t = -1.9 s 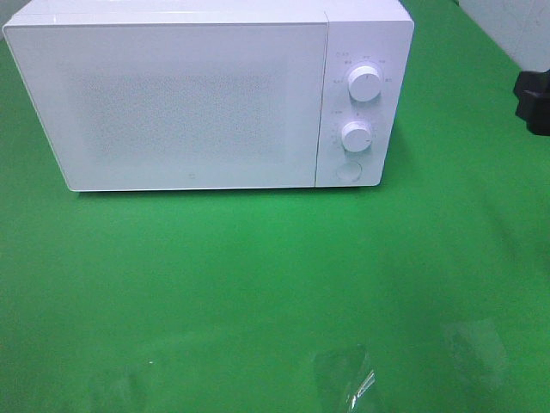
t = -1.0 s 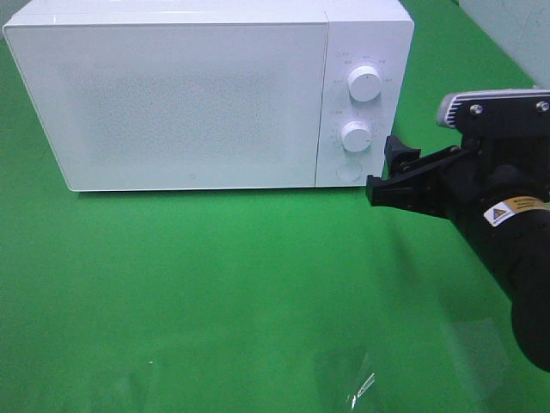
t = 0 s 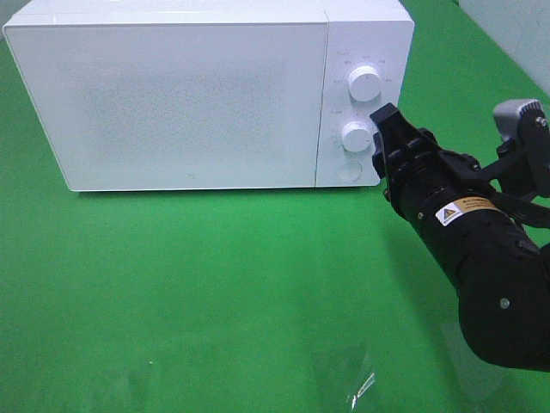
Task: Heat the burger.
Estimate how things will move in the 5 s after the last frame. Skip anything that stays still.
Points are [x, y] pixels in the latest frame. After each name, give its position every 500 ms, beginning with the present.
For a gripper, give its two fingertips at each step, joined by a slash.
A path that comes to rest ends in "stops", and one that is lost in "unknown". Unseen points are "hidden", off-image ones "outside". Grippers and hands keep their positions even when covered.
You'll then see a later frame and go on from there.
white microwave door: [176, 107] [176, 107] [176, 107] [176, 107] [176, 107] [176, 107] [176, 107] [172, 114] [152, 148] [129, 167] [107, 182]
right gripper: [376, 160]/[381, 140] [375, 176]/[378, 170] [376, 190]/[378, 185] [366, 182]/[368, 176] [355, 173]/[356, 167] [351, 172]/[353, 166] [349, 172]/[351, 167] [348, 173]/[350, 168] [347, 172]/[348, 167] [343, 172]/[345, 166] [339, 171]/[340, 166]

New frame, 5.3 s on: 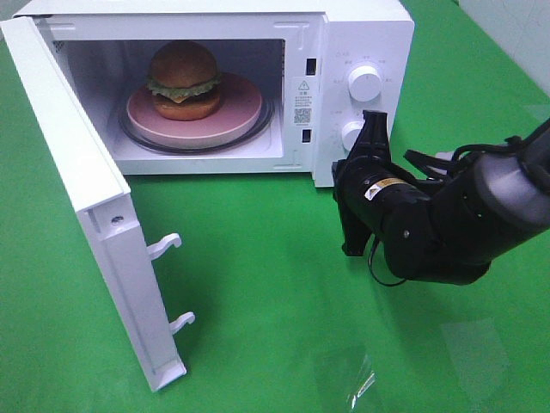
right gripper: [336, 171]/[338, 165] [309, 186]/[311, 179] [280, 188]/[283, 180] [264, 186]/[269, 165] [311, 224]/[317, 175] [301, 209]/[302, 154] [287, 189]/[287, 134] [273, 169]/[271, 114] [253, 166]/[250, 112] [235, 169]/[232, 117] [224, 163]/[222, 114]

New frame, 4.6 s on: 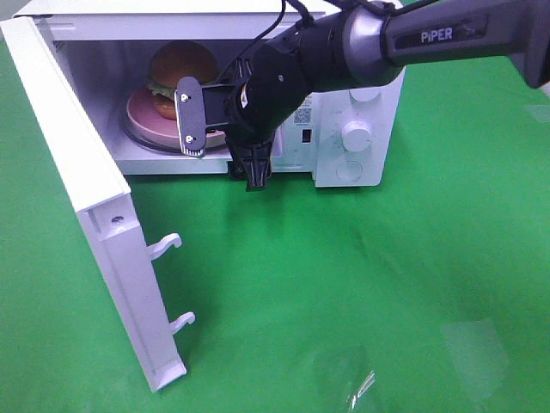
pink plate: [194, 110] [194, 110] [194, 110] [194, 110] [199, 111] [207, 112] [215, 113] [209, 123] [207, 138] [210, 154] [224, 178]
burger with lettuce and cheese: [184, 81] [184, 81] [184, 81] [184, 81] [188, 81] [196, 82] [203, 83] [195, 91] [192, 105] [194, 120] [207, 143]
right gripper: [232, 169]/[229, 118] [223, 162]/[220, 113] [213, 155]/[211, 108] [205, 157]/[204, 114] [207, 156]/[206, 122] [213, 149]/[212, 127] [219, 142]/[218, 132] [219, 154]/[218, 143] [225, 169]/[224, 159] [234, 185]/[233, 174] [252, 208]/[251, 197]

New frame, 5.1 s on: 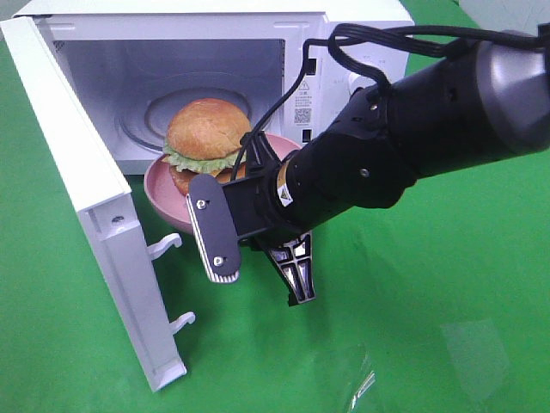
pink plate: [228, 183] [258, 193] [308, 202] [402, 208] [497, 200] [544, 195] [548, 212] [548, 248] [548, 284] stops
burger with lettuce and cheese: [210, 148] [236, 152] [284, 155] [380, 157] [490, 152] [541, 151] hidden hidden hidden hidden hidden
right gripper: [256, 213]/[254, 202] [296, 225]/[294, 213] [359, 238]/[357, 226] [459, 246]/[457, 233] [533, 233]/[533, 220] [548, 223]/[548, 212] [547, 238]/[547, 227] [538, 262]/[541, 251] [529, 286]/[535, 275] [509, 293]/[525, 262] [463, 269]/[491, 233]

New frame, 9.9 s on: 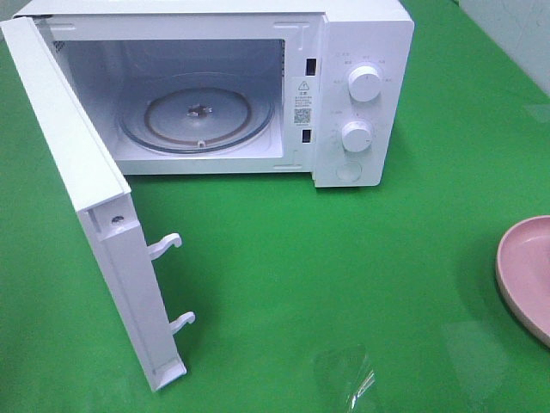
white microwave door: [93, 191] [93, 191] [93, 191] [93, 191] [120, 165] [154, 132] [176, 111] stops
left gripper: outside outside outside [7, 166]/[0, 131] [64, 155]/[55, 120] [135, 142]/[125, 108] [201, 136]/[189, 102] [249, 140]/[235, 107] [286, 133]/[269, 103] [278, 135]/[251, 107] [212, 193]/[155, 162]

